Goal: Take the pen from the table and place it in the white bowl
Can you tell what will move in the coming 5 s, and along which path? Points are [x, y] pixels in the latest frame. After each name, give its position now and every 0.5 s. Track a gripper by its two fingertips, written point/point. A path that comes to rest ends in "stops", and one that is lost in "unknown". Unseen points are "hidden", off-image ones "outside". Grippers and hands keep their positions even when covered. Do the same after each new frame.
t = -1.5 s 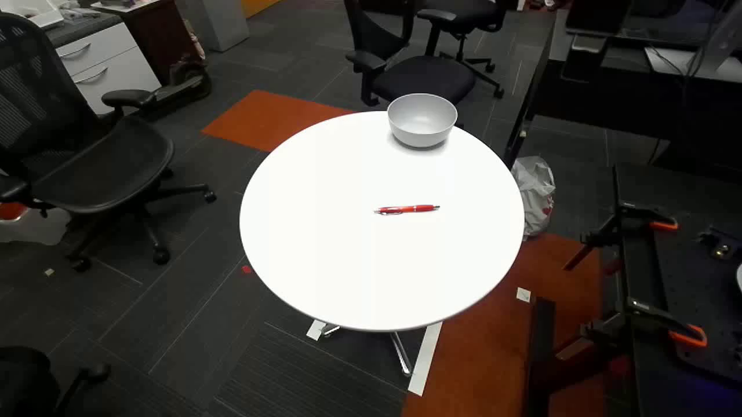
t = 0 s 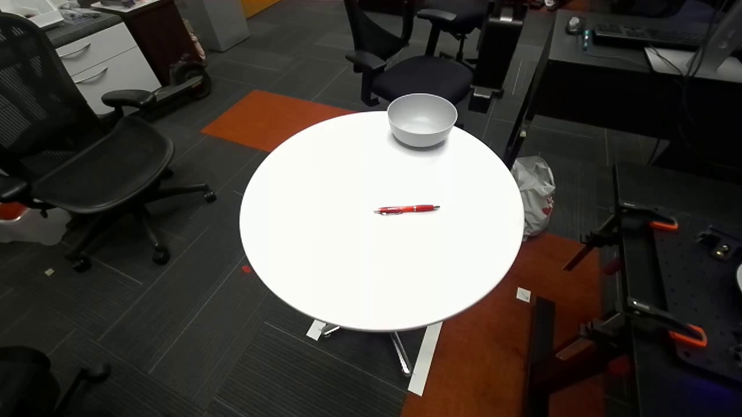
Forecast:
red pen: [407, 210] [407, 210] [407, 210] [407, 210] [407, 210] [407, 210] [407, 206] [402, 188] [398, 149] [418, 87] [427, 73]
gripper: [486, 63]/[477, 107] [444, 107]/[445, 145] [426, 147]/[430, 183] [414, 164]/[419, 197] [406, 179]/[412, 211] [405, 197]/[411, 228] [403, 198]/[405, 213] [398, 192]/[398, 197] [388, 141]/[385, 146] [410, 67]/[405, 71] [427, 66]/[421, 69]

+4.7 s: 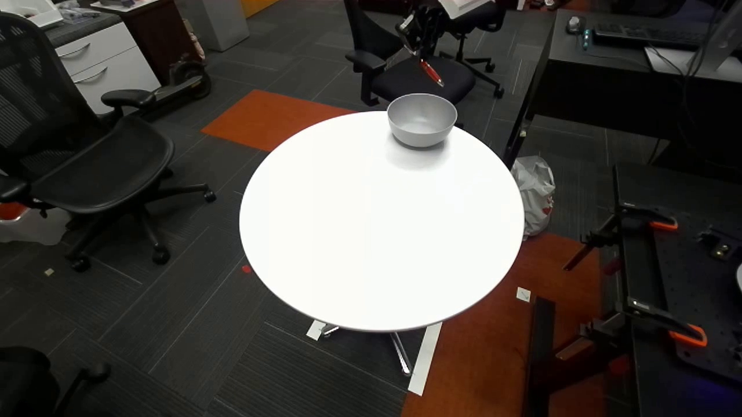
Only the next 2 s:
red pen: [424, 66] [425, 82] [421, 106] [417, 120] [412, 120]
gripper: [421, 58]/[415, 61] [425, 77]/[419, 80] [421, 92]/[413, 96] [428, 83]/[402, 96] [431, 81]/[398, 97]

